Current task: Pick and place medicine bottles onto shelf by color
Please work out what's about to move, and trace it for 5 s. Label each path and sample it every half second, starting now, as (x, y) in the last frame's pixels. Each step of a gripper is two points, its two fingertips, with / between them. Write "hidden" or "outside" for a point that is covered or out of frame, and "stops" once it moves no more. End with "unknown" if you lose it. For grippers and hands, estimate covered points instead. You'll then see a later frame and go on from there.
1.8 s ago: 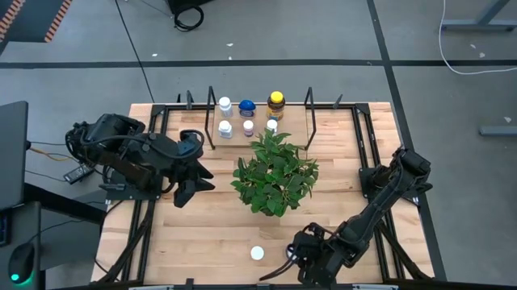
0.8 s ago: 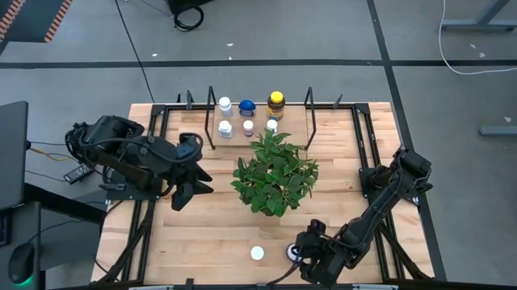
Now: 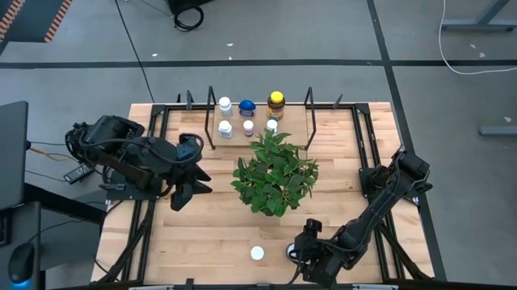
large white-capped grey bottle: (294, 252) (294, 252) (294, 251) (298, 243) (309, 213) (320, 183) (330, 148) (313, 112) (300, 97) (297, 98) (296, 102)
robot's left gripper: (211, 180)/(212, 190) (211, 180)/(212, 190) (211, 180)/(212, 190) (211, 180)/(212, 190) (210, 180)/(211, 190) (209, 181)/(209, 192) (218, 153)/(220, 163) (225, 102)/(231, 109) (210, 69)/(217, 76) (197, 39)/(206, 45) (193, 35)/(202, 40)
robot's right gripper: (294, 262)/(296, 239) (293, 260)/(295, 239) (292, 259)/(294, 244) (295, 254)/(298, 240) (304, 240)/(310, 225) (319, 217)/(327, 203) (327, 152)/(336, 141) (311, 109)/(319, 99) (295, 94)/(303, 86) (289, 97)/(297, 90) (288, 101)/(296, 95)

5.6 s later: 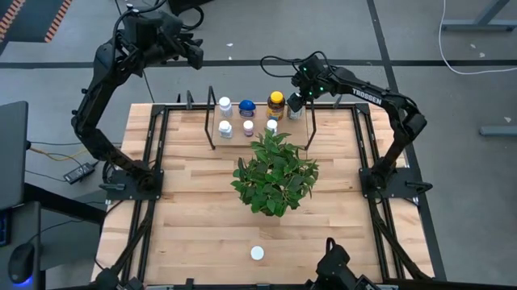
robot's left gripper: (193, 35)/(202, 41) (193, 37)/(202, 42) (193, 38)/(202, 44) (192, 40)/(201, 46) (192, 40)/(201, 46) (192, 44)/(200, 49) (191, 45)/(200, 50) (193, 48)/(202, 53) (205, 80)/(212, 85) (218, 116)/(223, 122) (217, 166)/(219, 177)
robot's right gripper: (289, 103)/(296, 96) (290, 105)/(298, 98) (289, 105)/(298, 98) (288, 99)/(298, 92) (284, 89)/(293, 81) (279, 95)/(289, 88) (282, 90)/(291, 82) (295, 84)/(304, 76) (306, 93)/(315, 84) (307, 142)/(311, 128) (313, 189)/(316, 172)

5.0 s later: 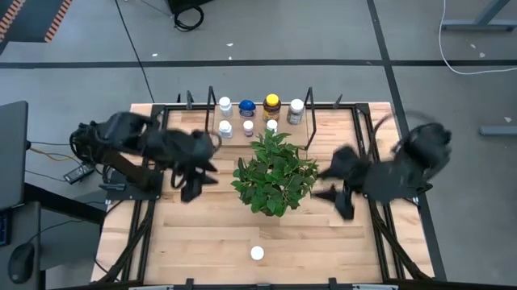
robot's left gripper: (217, 171)/(218, 181) (212, 228)/(211, 240) (209, 245)/(209, 257) (196, 253)/(197, 264) (189, 261)/(189, 272) stops
robot's right gripper: (312, 194)/(316, 177) (276, 260)/(279, 239) (263, 273)/(268, 248) (250, 268)/(257, 246) (254, 267)/(261, 246) (248, 262)/(256, 242) (252, 263)/(258, 243) (252, 265)/(259, 246) stops

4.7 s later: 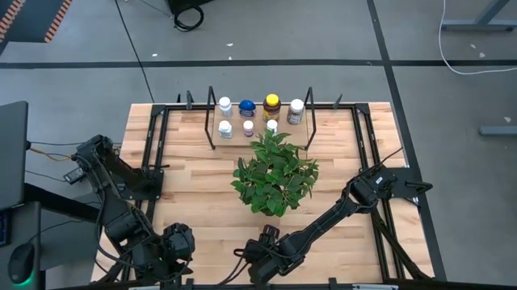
small white-capped bottle: hidden hidden hidden hidden hidden hidden hidden hidden hidden (308, 110) (300, 103)
green potted plant: (275, 175) (275, 175) (275, 175) (275, 175) (275, 175) (275, 175) (274, 171) (273, 167) (275, 164) stops
robot's left gripper: (192, 261)/(192, 273) (192, 261)/(192, 273) (192, 260)/(192, 272) (191, 259)/(191, 270) (194, 255)/(195, 267) (197, 253)/(197, 265) (198, 251)/(197, 263) (199, 241)/(199, 252) (205, 232)/(206, 243) (220, 206)/(223, 216) (224, 112)/(229, 120)
robot's right gripper: (252, 262)/(256, 246) (254, 265)/(256, 248) (256, 265)/(257, 250) (264, 265)/(266, 251) (278, 258)/(282, 243) (300, 228)/(306, 214) (306, 215)/(311, 201) (303, 177)/(307, 162) (305, 143)/(308, 129) (307, 112)/(312, 99) (297, 102)/(302, 91)

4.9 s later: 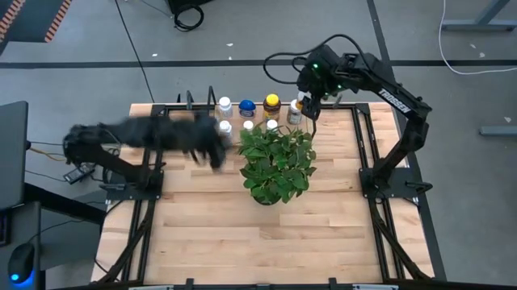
small white-capped bottle: (301, 101) (294, 110) (291, 119) (290, 122) (288, 129) stops
robot's left gripper: (231, 143)/(237, 151) (191, 52)/(198, 60) (201, 45)/(209, 51) (206, 48)/(214, 54) (205, 47)/(213, 53) (206, 48)/(214, 54) (208, 51)/(216, 56) stops
robot's right gripper: (300, 104)/(304, 92) (294, 116)/(299, 106) (290, 125)/(296, 117) (286, 126)/(291, 117) (282, 131)/(286, 121) (286, 136)/(291, 126) (286, 133)/(291, 124) (286, 133)/(291, 124) (286, 133)/(292, 123) (287, 132)/(293, 122) (279, 125)/(285, 115)

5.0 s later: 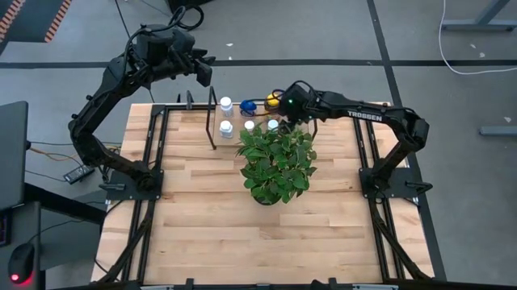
robot's left gripper: (208, 52)/(215, 58) (207, 47)/(215, 52) (202, 64)/(211, 66) (213, 72)/(221, 73) (237, 78)/(244, 81) (237, 83)/(244, 88) (237, 90)/(243, 96) (241, 92)/(247, 98) stops
robot's right gripper: (279, 125)/(285, 115) (279, 126)/(285, 116) (279, 126)/(284, 117) (288, 126)/(292, 116) (291, 126)/(296, 118) (280, 112)/(288, 104) (291, 122)/(298, 114) (291, 129)/(297, 121) (284, 130)/(292, 123) (285, 132)/(287, 128) (278, 126)/(278, 126)

